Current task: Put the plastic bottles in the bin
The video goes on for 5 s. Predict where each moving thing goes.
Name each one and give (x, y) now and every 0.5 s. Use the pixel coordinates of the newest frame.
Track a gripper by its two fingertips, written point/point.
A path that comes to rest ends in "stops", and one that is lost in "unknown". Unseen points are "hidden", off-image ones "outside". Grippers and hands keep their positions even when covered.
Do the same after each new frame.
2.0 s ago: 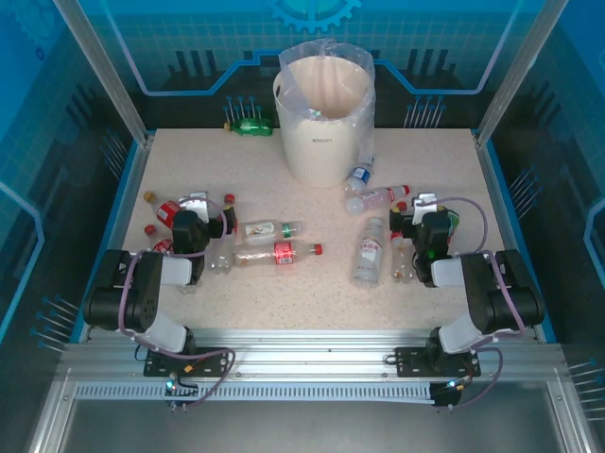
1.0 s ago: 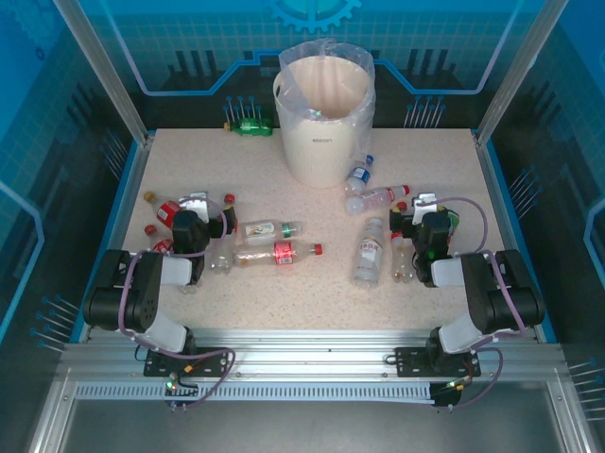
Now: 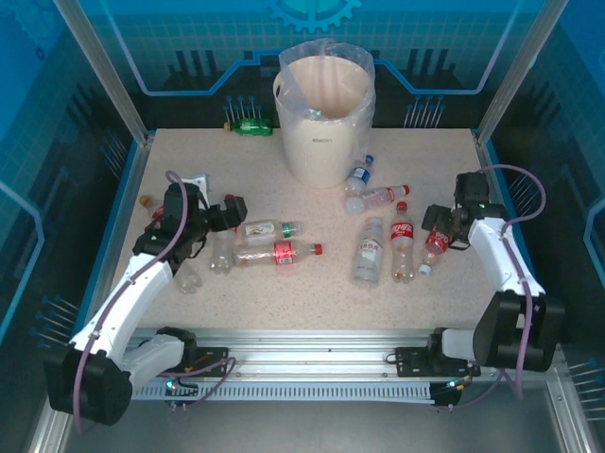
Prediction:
bottle with red and green label: (439, 240) (439, 239) (440, 233) (440, 211) (410, 154) (381, 98) (349, 72) (326, 76) (322, 80) hidden hidden
robot's left gripper: (208, 211)/(240, 204) (226, 208)/(254, 200) (234, 175)/(259, 166) (265, 129)/(279, 119) (285, 129)/(293, 123) (290, 123)/(290, 122) (285, 137)/(285, 137) (262, 130)/(273, 120) (268, 136)/(281, 121) (277, 125)/(279, 123) (277, 126)/(277, 126)
robot's right gripper: (432, 223)/(465, 234) (428, 239)/(451, 249) (430, 236)/(445, 242) (441, 212)/(455, 218) (421, 151)/(436, 154) (375, 101)/(385, 102) (340, 76)/(349, 76) (322, 86)/(332, 84) (314, 95)/(331, 89) (313, 92)/(336, 84) (352, 75)/(380, 69)

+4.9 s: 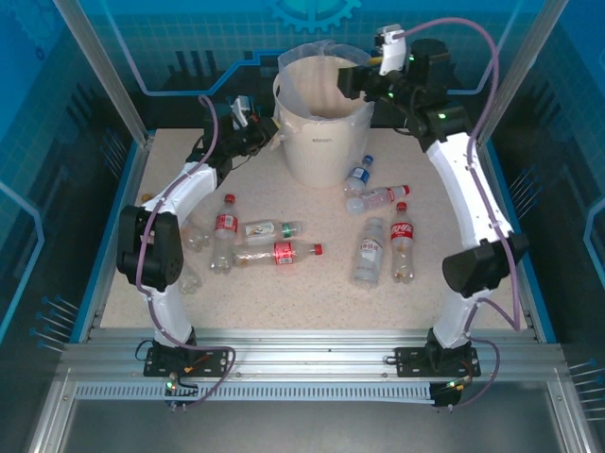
Coca-Cola bottle: (403, 243) (403, 243) (403, 243) (403, 243) (404, 243) (408, 241) (411, 236) (416, 171) (385, 136) (354, 101) (328, 78)
robot's left gripper: (278, 126)/(278, 126) (271, 142)/(271, 142) (273, 147)/(273, 146) (273, 157)/(280, 149) (246, 152)/(268, 138) (232, 179)/(259, 170) (234, 192)/(261, 183) (228, 194)/(255, 184) (223, 194)/(250, 184) stops
robot's right gripper: (340, 72)/(367, 65) (388, 122)/(414, 123) (399, 170)/(426, 175) (394, 227)/(419, 231) (393, 237)/(418, 241) (399, 236)/(416, 239) (405, 230)/(420, 232) (408, 165)/(423, 167) (384, 94)/(395, 91) (346, 54)/(356, 51) (319, 81)/(330, 78)

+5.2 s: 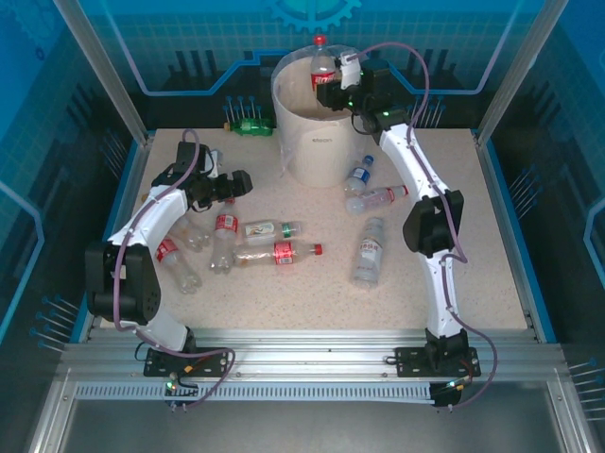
Coca-Cola bottle: (325, 85) (324, 95) (322, 118) (321, 125) stops
clear bottle with white cap and label: (370, 252) (370, 252) (370, 252) (370, 252) (370, 252) (370, 252) (370, 248) (374, 247) (379, 241) (386, 217) (389, 158)
robot's left gripper: (219, 195)/(247, 186) (219, 195)/(247, 186) (219, 195)/(247, 186) (219, 195)/(247, 186) (218, 196)/(246, 188) (221, 196)/(250, 189) (221, 198)/(250, 192) (220, 198)/(250, 193) (220, 198)/(250, 193) (221, 198)/(251, 193) (229, 200)/(260, 197)
robot's right gripper: (317, 87)/(328, 84) (315, 92)/(331, 86) (311, 93)/(335, 83) (322, 79)/(354, 65) (365, 144)/(402, 140) (373, 252)/(407, 255) (360, 258)/(391, 261) (362, 260)/(391, 263) (370, 259)/(390, 259) (376, 233)/(397, 232) (382, 180)/(405, 177)

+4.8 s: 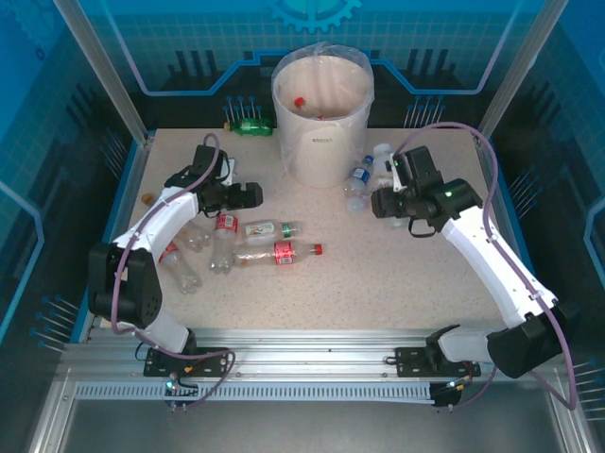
clear bottle with white cap and label: (390, 186) (385, 102) (353, 75) (337, 61) (330, 73) (325, 91) (329, 110) (338, 119) stops
robot's left gripper: (227, 202)/(257, 199) (229, 197)/(260, 194) (220, 219)/(251, 215) (219, 232)/(250, 228) (219, 230)/(251, 227) (220, 230)/(251, 228) (220, 230)/(251, 227) (220, 230)/(251, 227) (225, 223)/(256, 220) (230, 207)/(260, 203) (223, 206)/(252, 198)
robot's right gripper: (380, 203)/(402, 200) (373, 123)/(397, 119) (343, 94)/(362, 89) (327, 80)/(345, 74) (319, 96)/(336, 91) (316, 103)/(335, 96) (313, 104)/(338, 94) (311, 95)/(342, 81) (352, 100)/(390, 92) (387, 180)/(417, 188) (378, 192)/(398, 209)

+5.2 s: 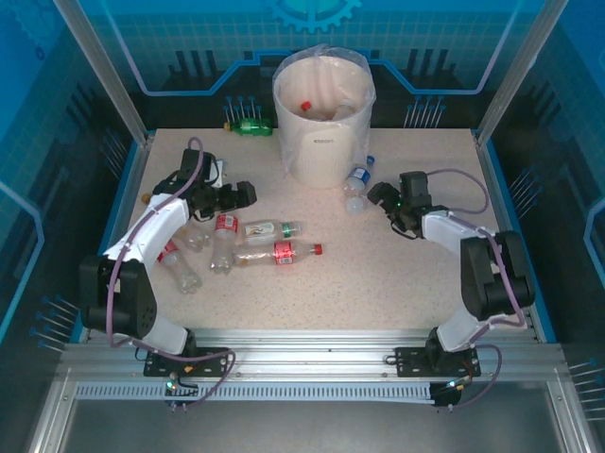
clear bottle with red cap and thin red band: (375, 199) (377, 196) (383, 194) (393, 191) (405, 190) (409, 190) (412, 191) (417, 180) (419, 141) (391, 90) (332, 59)
robot's right gripper: (374, 195)/(393, 214) (369, 194)/(386, 214) (370, 190)/(384, 207) (400, 198)/(415, 215) (401, 178)/(431, 184) (398, 196)/(422, 198) (401, 198)/(419, 199) (405, 194)/(422, 197) (419, 150)/(436, 154) (386, 96)/(403, 97) (328, 78)/(343, 73)

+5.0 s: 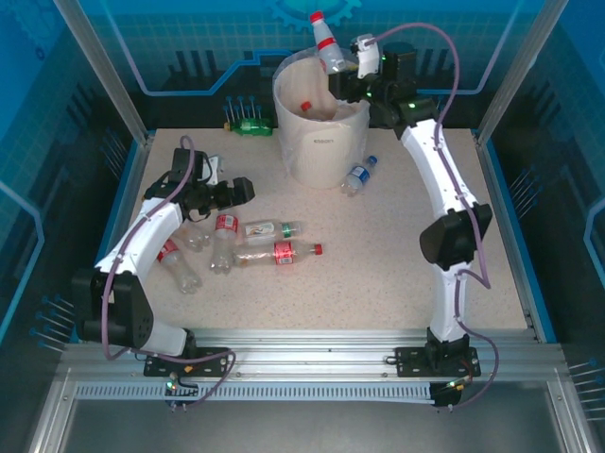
clear bottle with red cap and thin red band: (332, 59) (318, 80) hidden hidden hidden hidden hidden hidden hidden hidden hidden
small bottle with blue label: (358, 176) (358, 176) (358, 176) (358, 176) (358, 176) (358, 176) (358, 176) (358, 176) (361, 176) (379, 167) (418, 117)
robot's right gripper: (329, 78)/(343, 73) (314, 100)/(329, 93) (311, 102)/(335, 91) (317, 92)/(349, 78) (392, 144)/(419, 151) (373, 173)/(387, 188) (353, 177)/(365, 195) (349, 173)/(360, 190) (350, 177)/(358, 189) (370, 174)/(378, 185) (403, 134)/(418, 139)

